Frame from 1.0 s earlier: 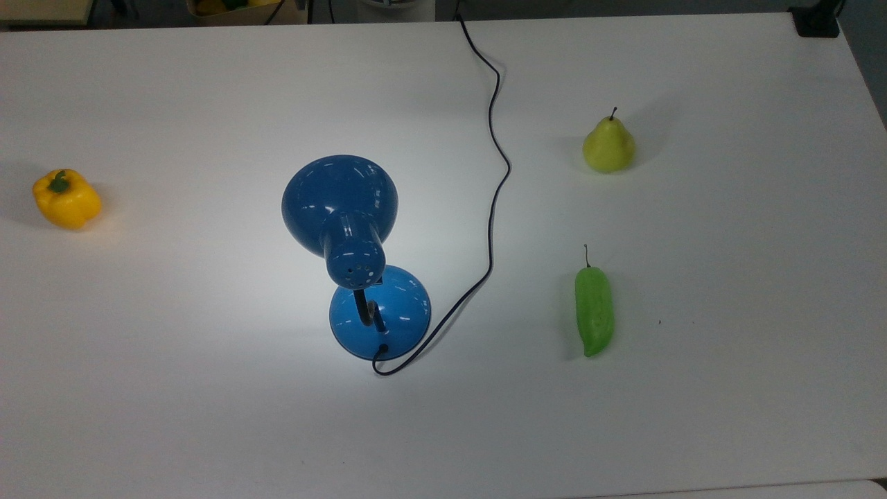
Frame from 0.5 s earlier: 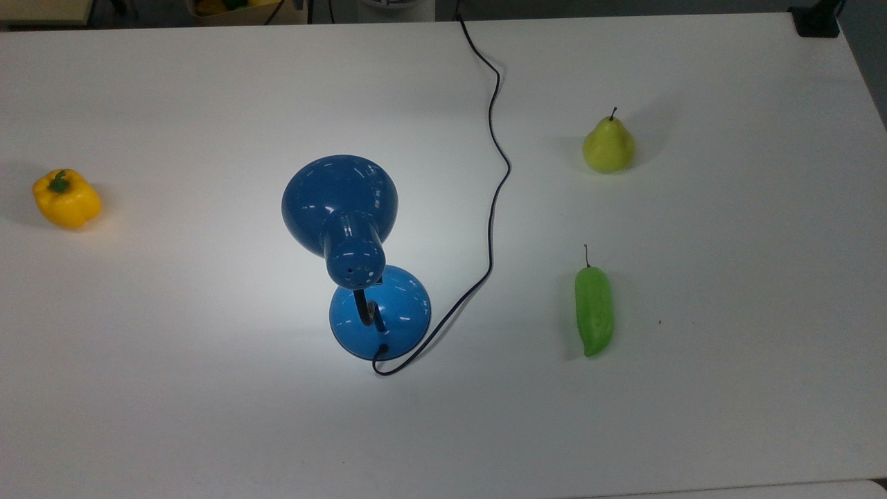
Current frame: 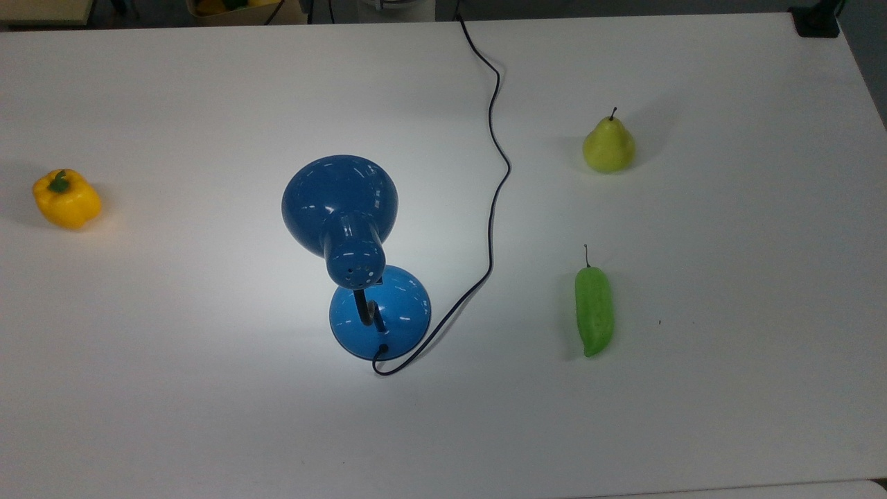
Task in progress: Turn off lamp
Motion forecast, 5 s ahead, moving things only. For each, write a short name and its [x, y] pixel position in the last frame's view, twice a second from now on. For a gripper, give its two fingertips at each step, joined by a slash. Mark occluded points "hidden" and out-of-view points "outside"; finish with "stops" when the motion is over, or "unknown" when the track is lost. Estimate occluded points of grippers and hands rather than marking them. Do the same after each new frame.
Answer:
black two-finger gripper: [304, 12]/[380, 10] [335, 21]/[349, 20] [344, 26]/[351, 25] [348, 44]/[355, 43] [355, 87]/[362, 87] [364, 157]/[370, 157] [371, 219]/[376, 219] [374, 259]/[380, 259] [376, 275]/[381, 275] stops

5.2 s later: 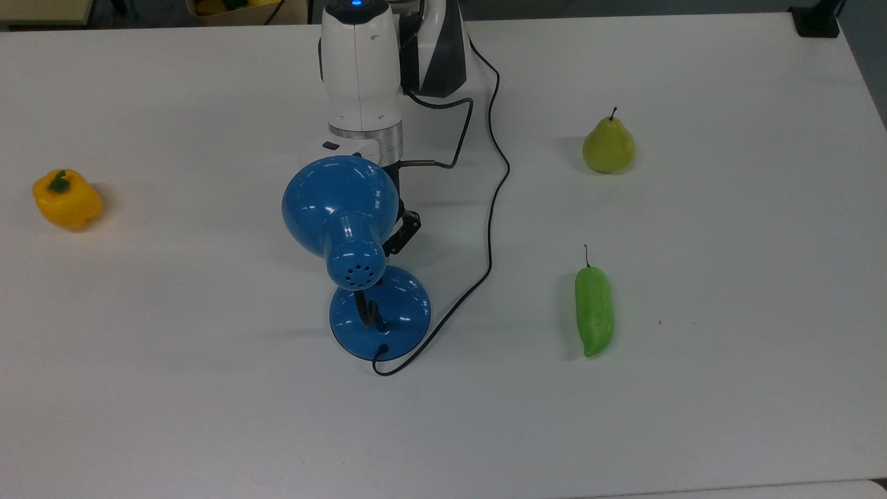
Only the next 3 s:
black two-finger gripper: [376, 279]/[381, 279] [371, 252]/[377, 252] [352, 172]/[375, 171] [322, 94]/[374, 91] outside [337, 7]/[421, 8] [333, 22]/[418, 19]

